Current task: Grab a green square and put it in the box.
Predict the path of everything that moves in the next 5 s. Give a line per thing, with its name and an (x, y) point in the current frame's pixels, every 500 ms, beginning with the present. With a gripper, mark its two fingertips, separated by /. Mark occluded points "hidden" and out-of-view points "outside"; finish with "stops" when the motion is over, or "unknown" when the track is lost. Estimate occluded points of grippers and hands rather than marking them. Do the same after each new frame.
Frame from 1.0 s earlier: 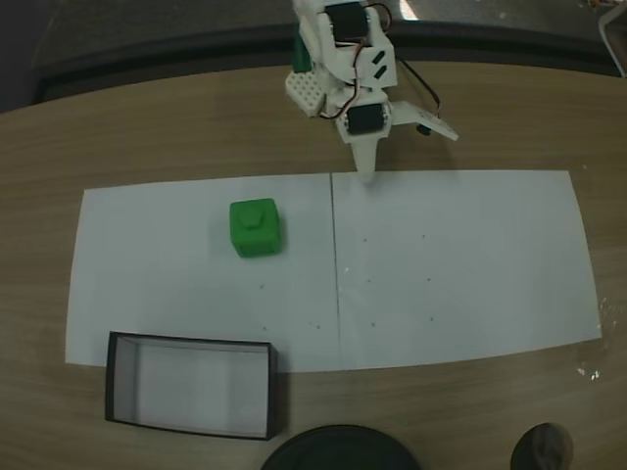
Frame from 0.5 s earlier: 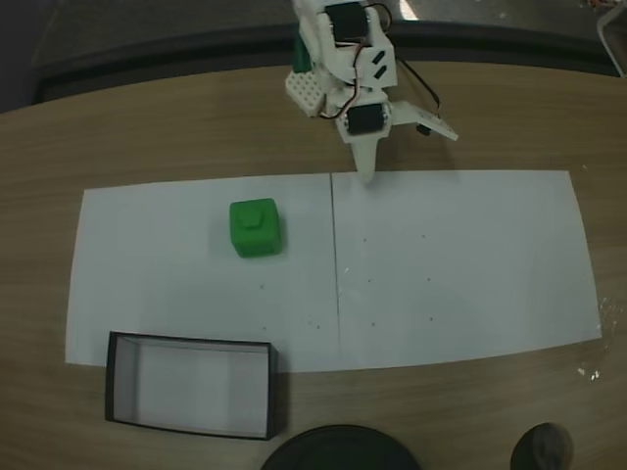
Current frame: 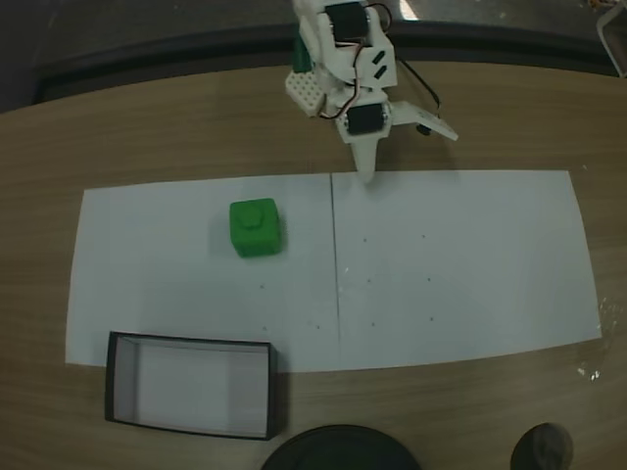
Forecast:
green cube block: (256, 228) (256, 228) (256, 228) (256, 228) (256, 228) (255, 228) (252, 229) (241, 232) (233, 279) (227, 355) (207, 378)
white robot gripper: (366, 183)/(365, 177) (367, 183)/(366, 177) (367, 213)/(365, 203) (302, 197)/(316, 173) (260, 231)/(276, 189) (263, 247)/(266, 202) (259, 258)/(259, 212) (248, 260)/(248, 216) (240, 307)/(241, 261) (234, 382)/(237, 333) (207, 406)/(217, 352)

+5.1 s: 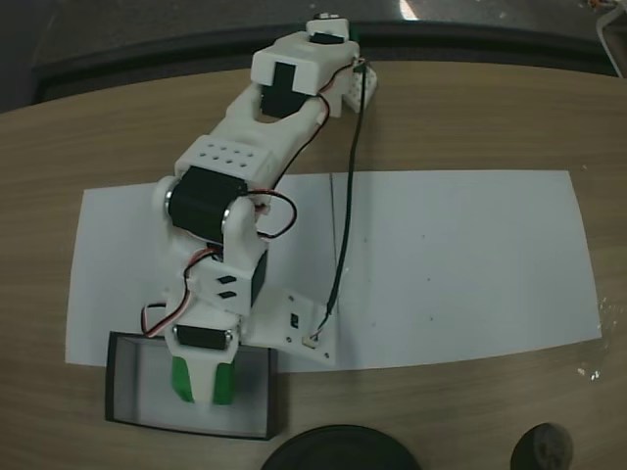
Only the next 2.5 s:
white robot gripper: (203, 407)/(214, 352) (210, 360)/(225, 317) (250, 189)/(268, 170) (277, 127)/(293, 116) (300, 108)/(310, 99) (319, 91)/(324, 84)

